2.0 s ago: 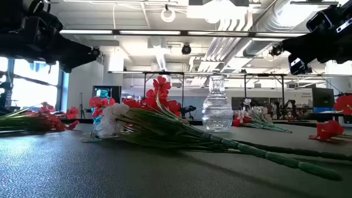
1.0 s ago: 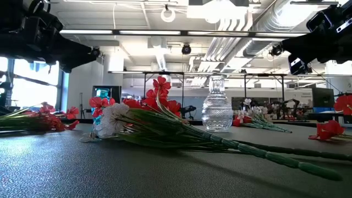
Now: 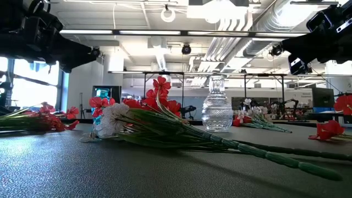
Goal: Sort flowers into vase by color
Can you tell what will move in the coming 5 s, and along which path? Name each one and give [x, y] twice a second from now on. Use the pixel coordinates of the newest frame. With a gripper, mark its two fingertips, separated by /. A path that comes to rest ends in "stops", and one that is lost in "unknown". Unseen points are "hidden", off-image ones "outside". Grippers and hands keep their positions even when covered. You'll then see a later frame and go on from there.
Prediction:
white flower bunch: hidden hidden hidden hidden hidden hidden hidden hidden hidden [151, 99] [169, 52]
left gripper: [95, 50]/[96, 57] [99, 47]/[99, 55] [102, 44]/[101, 54] [108, 44]/[106, 54] [123, 56]/[118, 64] [137, 80]/[128, 84] [147, 101]/[134, 103] [151, 114]/[139, 115] [152, 118]/[144, 119] [151, 109]/[148, 110] [168, 58]/[165, 60]

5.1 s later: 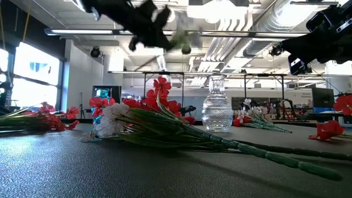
white flower bunch: [174, 41] [122, 15] [117, 32] [116, 44] [118, 47] [113, 58] [109, 67] stops
left gripper: [172, 46]/[169, 49] [121, 21]/[120, 25] [116, 38]/[115, 42] [114, 49]/[113, 54] [116, 54]/[115, 58] [116, 56]/[118, 61] [115, 56]/[119, 61] [113, 49]/[118, 51] [116, 34]/[121, 36] [123, 34]/[126, 36] [127, 49]/[128, 51]

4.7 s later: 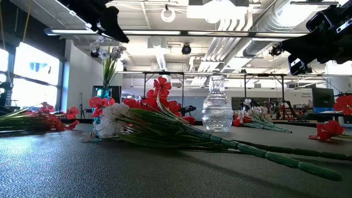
red flower bunch: [339, 125] [339, 125] [339, 125] [339, 125] [339, 125] [339, 125] [334, 104] [299, 33] [237, 10] [228, 15] [228, 20]
left gripper: [126, 40]/[129, 42] [128, 55]/[128, 56] [128, 67]/[126, 69] [120, 73]/[118, 75] [116, 74]/[114, 76] [116, 74]/[114, 76] [116, 74]/[114, 76] [116, 74]/[114, 76] [117, 73]/[115, 75] [118, 73]/[115, 75] [123, 69]/[121, 71]
right gripper: [281, 42]/[282, 48] [278, 34]/[279, 39] [274, 29]/[275, 34] [276, 46]/[291, 46] outside outside outside [286, 1]/[291, 6] outside [232, 4]/[233, 10] [227, 23]/[228, 28]

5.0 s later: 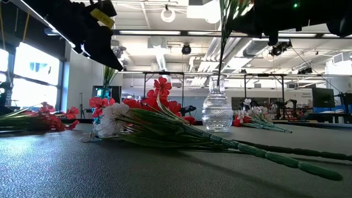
red flower bunch: [228, 20] [226, 29] [223, 37] [225, 41] stops
left gripper: [123, 69]/[121, 71] [124, 68]/[121, 71] [124, 68]/[122, 70] [124, 68]/[122, 70] [136, 79]/[133, 82] [152, 98]/[146, 100] [164, 114]/[155, 116] [167, 117]/[157, 119] [163, 118]/[156, 119] [159, 119]/[155, 120] [151, 119]/[142, 120]
right gripper: [227, 23]/[228, 28] [225, 27]/[229, 34] [227, 34]/[233, 42] [254, 47]/[258, 59] [262, 59]/[263, 76] [249, 68]/[250, 85] [240, 75]/[242, 90] stops

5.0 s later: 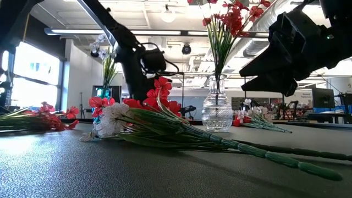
red flower bunch: hidden hidden hidden [171, 68] hidden hidden hidden hidden [206, 27] [266, 35] hidden
left gripper: [151, 119]/[142, 120] [154, 119]/[144, 120] [156, 120]/[149, 120] [167, 92]/[163, 94] outside outside outside outside outside [147, 17]/[144, 21] [143, 50]/[140, 54]

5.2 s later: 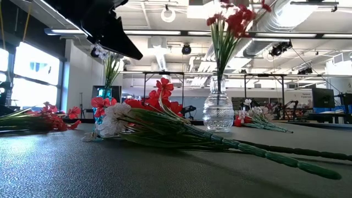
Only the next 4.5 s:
red flower bunch: [228, 42] [216, 41] [215, 41] [217, 40] stops
red flower bunch: hidden [220, 19] [221, 28] [222, 32] [225, 33] [227, 34] stops
left gripper: [143, 56]/[140, 60] [143, 56]/[140, 60] [143, 56]/[140, 60] [143, 56]/[140, 60] [144, 54]/[141, 59] [144, 55]/[141, 59] [144, 55]/[140, 60] [143, 56]/[140, 61] [129, 67]/[125, 71] [84, 98]/[79, 101]

